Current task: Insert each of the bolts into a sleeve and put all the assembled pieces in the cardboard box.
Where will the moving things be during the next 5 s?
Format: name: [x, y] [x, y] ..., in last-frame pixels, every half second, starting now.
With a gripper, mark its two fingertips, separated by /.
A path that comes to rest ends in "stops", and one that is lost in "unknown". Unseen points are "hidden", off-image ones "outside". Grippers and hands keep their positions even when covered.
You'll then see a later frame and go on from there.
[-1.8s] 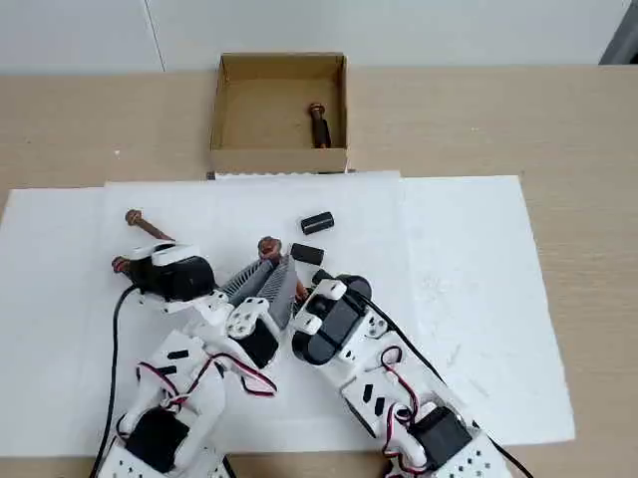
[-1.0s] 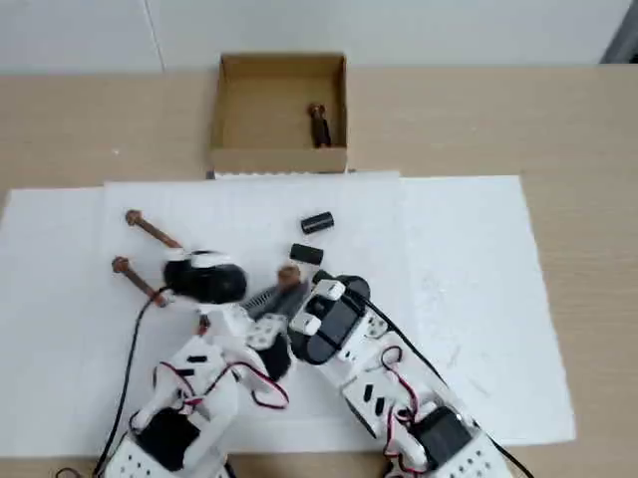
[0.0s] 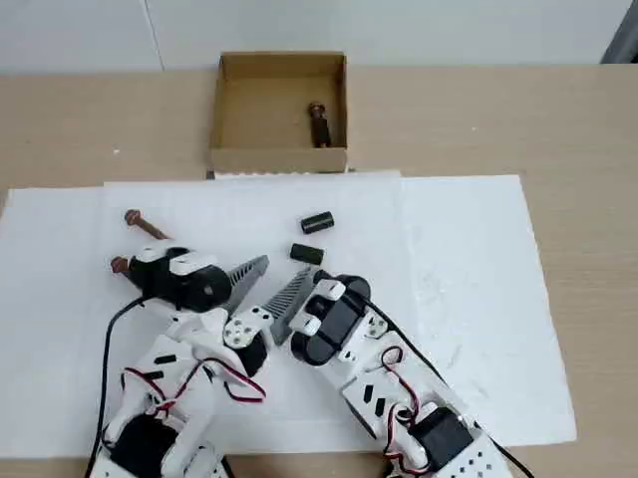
copper bolt: [322, 313] [368, 294] [379, 258] [357, 165] [336, 88] [317, 96] [321, 111] [330, 127] hidden [333, 130] [333, 130]
black sleeve: hidden hidden [380, 243] [357, 165] [337, 85] hidden hidden hidden hidden [333, 129] [333, 129]
assembled bolt and sleeve: [319, 127] [319, 127] [319, 127] [319, 127] [319, 127] hidden hidden [241, 136] stops
left gripper: [266, 258]/[312, 268] [202, 259]/[221, 262] [190, 260]/[203, 262] stops
right gripper: [303, 314]/[323, 300] [349, 295]/[371, 286] [361, 260]/[387, 253] [344, 170]/[369, 164] [325, 91]/[348, 86] [308, 101]/[330, 96] [309, 113]/[334, 108] [315, 127]/[342, 120] [315, 164]/[342, 156] [312, 254]/[336, 240] [313, 276]/[334, 258]

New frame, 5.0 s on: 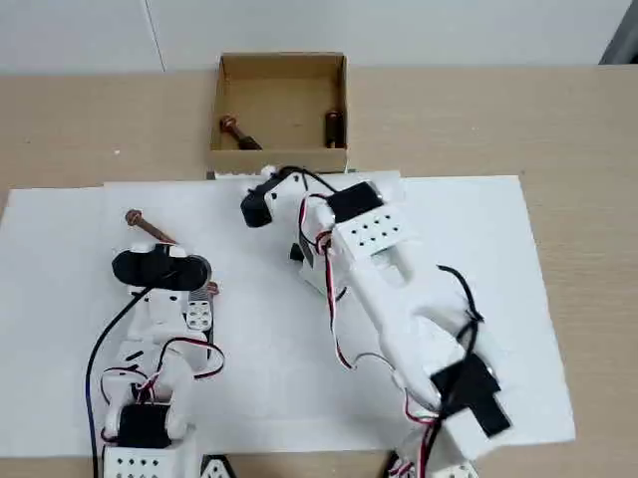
left gripper: [190, 261]/[203, 262] [190, 261]/[203, 262] [190, 261]/[203, 262] [184, 259]/[197, 260] [154, 250]/[172, 253] [115, 245]/[141, 246] [112, 261]/[139, 250] [110, 276]/[138, 254] [110, 278]/[135, 257] [118, 280]/[135, 266] [132, 270]/[149, 259]
right gripper: [313, 276]/[334, 258] [316, 288]/[336, 270] [321, 291]/[335, 273] [347, 269]/[364, 257] [391, 253]/[411, 248] [432, 252]/[453, 255] [441, 252]/[462, 256] [450, 252]/[472, 258] [450, 252]/[472, 258] [450, 252]/[472, 258] [451, 257]/[474, 263]

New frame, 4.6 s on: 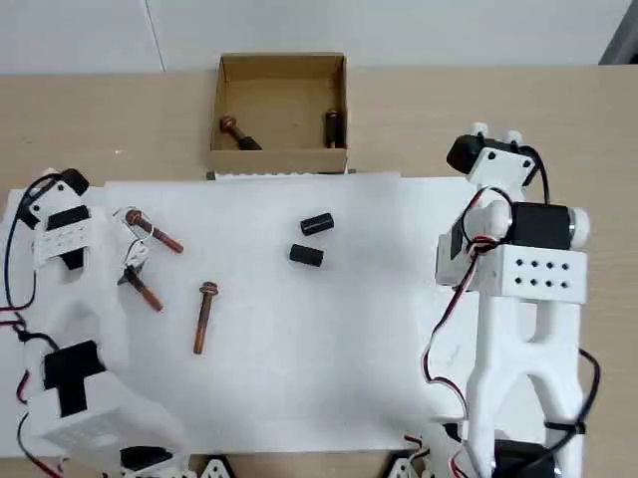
copper bolt: [138, 284] [154, 275] [169, 265] [185, 256] [205, 265] [231, 263] [258, 263] [266, 265] [274, 269] [281, 281] [288, 295]
black sleeve: hidden hidden hidden [471, 267] [388, 278] [321, 288] [301, 301] [302, 302] [298, 306] stops
left gripper: [120, 281]/[135, 268] [135, 267]/[152, 256] [151, 253]/[170, 245] [166, 239]/[187, 233] [184, 249]/[204, 242] [208, 250]/[229, 240] [236, 249]/[258, 239] [243, 248]/[265, 239] [252, 250]/[274, 242] [259, 262]/[281, 257] [265, 276]/[288, 274]
right gripper: [450, 252]/[472, 258] [451, 259]/[475, 264] [452, 265]/[479, 270] [454, 272]/[482, 276] [374, 283]/[401, 279] [310, 298]/[334, 285] [289, 311]/[313, 295] [290, 311]/[313, 294] [285, 313]/[308, 296] stops

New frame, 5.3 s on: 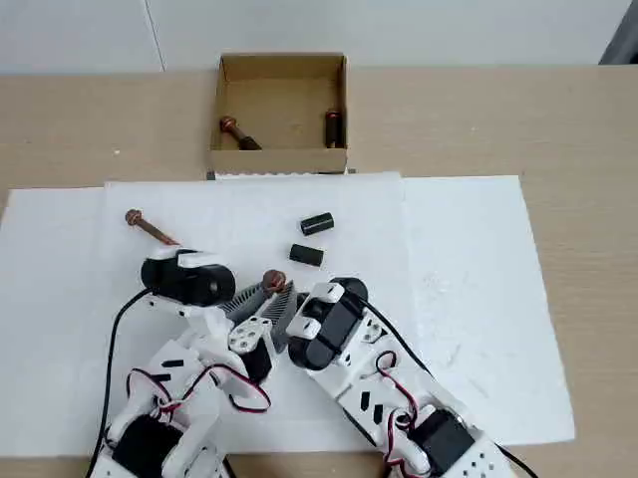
copper bolt: [292, 303] [310, 298] [328, 293] [380, 266] [358, 159] [326, 105] hidden [312, 129] hidden hidden [312, 129]
black sleeve: [300, 311] [313, 301] [325, 291] [378, 267] [358, 163] [325, 106] hidden [312, 131] hidden hidden hidden
left gripper: [268, 285]/[292, 284] [234, 266]/[252, 266] [200, 248]/[211, 248] [197, 276]/[211, 278] stops
right gripper: [288, 316]/[309, 298] [301, 308]/[323, 291] [314, 301]/[337, 285] [362, 270]/[390, 264] [341, 174]/[371, 164] [313, 117]/[338, 108] [302, 103]/[325, 95] [302, 111]/[332, 102] [300, 127]/[331, 117] [295, 152]/[325, 139] [298, 192]/[325, 177]

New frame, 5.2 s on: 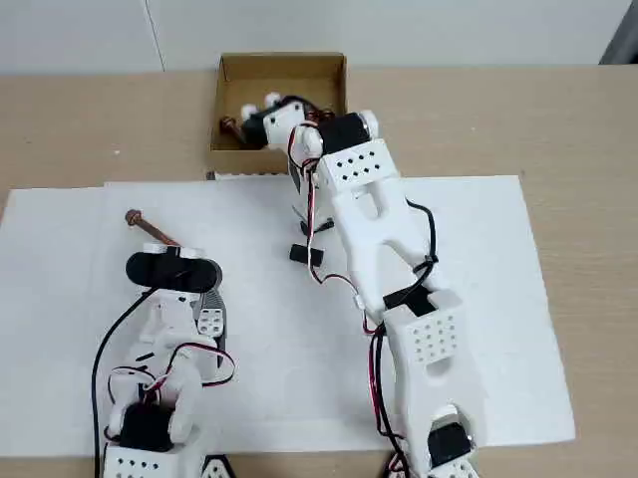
black sleeve: [306, 255] [306, 255] [306, 255] [305, 255] [303, 255] [302, 254] hidden [294, 252] [299, 250] [306, 241] hidden
right gripper: [301, 211]/[327, 195] [292, 243]/[316, 224] [292, 257]/[315, 238] [296, 265]/[314, 245] [296, 263]/[311, 245] [289, 260]/[306, 242] [283, 259]/[301, 241] [287, 261]/[303, 243] [292, 258]/[306, 241] [298, 249]/[313, 232] [333, 230]/[350, 217]

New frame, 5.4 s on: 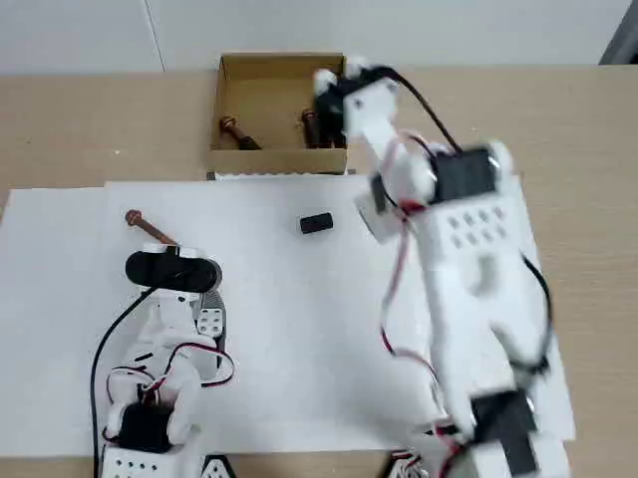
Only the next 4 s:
copper bolt: hidden [204, 317] [204, 317] [204, 317] [204, 317] [204, 317] [199, 315] [200, 302] [220, 273]
left gripper: [197, 276]/[211, 278] [158, 254]/[170, 256] [158, 255]/[179, 257] [183, 280]/[209, 284] [194, 296]/[221, 301] [194, 306]/[220, 312] [196, 304]/[212, 309] [197, 287]/[215, 293] [217, 257]/[235, 264]
right gripper: [377, 211]/[398, 201] [424, 280]/[447, 274] [439, 301]/[463, 298] [446, 296]/[470, 293] [449, 294]/[473, 292] [449, 294]/[473, 292] [449, 296]/[473, 294] [454, 305]/[479, 303] [462, 306]/[488, 303]

